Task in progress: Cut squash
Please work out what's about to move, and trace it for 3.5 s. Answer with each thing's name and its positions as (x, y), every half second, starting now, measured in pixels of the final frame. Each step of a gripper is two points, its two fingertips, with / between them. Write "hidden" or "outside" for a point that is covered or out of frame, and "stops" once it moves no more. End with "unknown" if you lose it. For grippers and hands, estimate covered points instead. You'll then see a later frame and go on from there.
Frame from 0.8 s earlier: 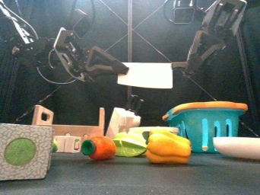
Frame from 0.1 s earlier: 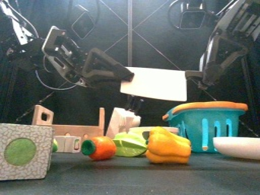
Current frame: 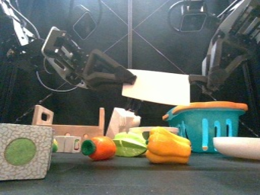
toy cleaver with black handle: (160, 86) (164, 105) (164, 108) (164, 113) (163, 118) (162, 122) (162, 132) (162, 139)
yellow toy bell pepper: (167, 147) (167, 147) (167, 147) (167, 147) (167, 147) (167, 147) (171, 153) (184, 158)
robot's left gripper: (124, 70)/(120, 64) (128, 85)/(125, 79) (126, 91)/(123, 86) (126, 93)/(123, 88) (125, 97)/(123, 92) (125, 106)/(122, 102) (125, 114)/(122, 111) (124, 124)/(121, 121)
robot's right gripper: (209, 78)/(205, 84) (216, 98)/(210, 102) (215, 97)/(210, 102) (214, 97)/(209, 102) (215, 101)/(209, 106) (216, 111)/(211, 114) (215, 117)/(210, 119) (212, 119)/(207, 121)

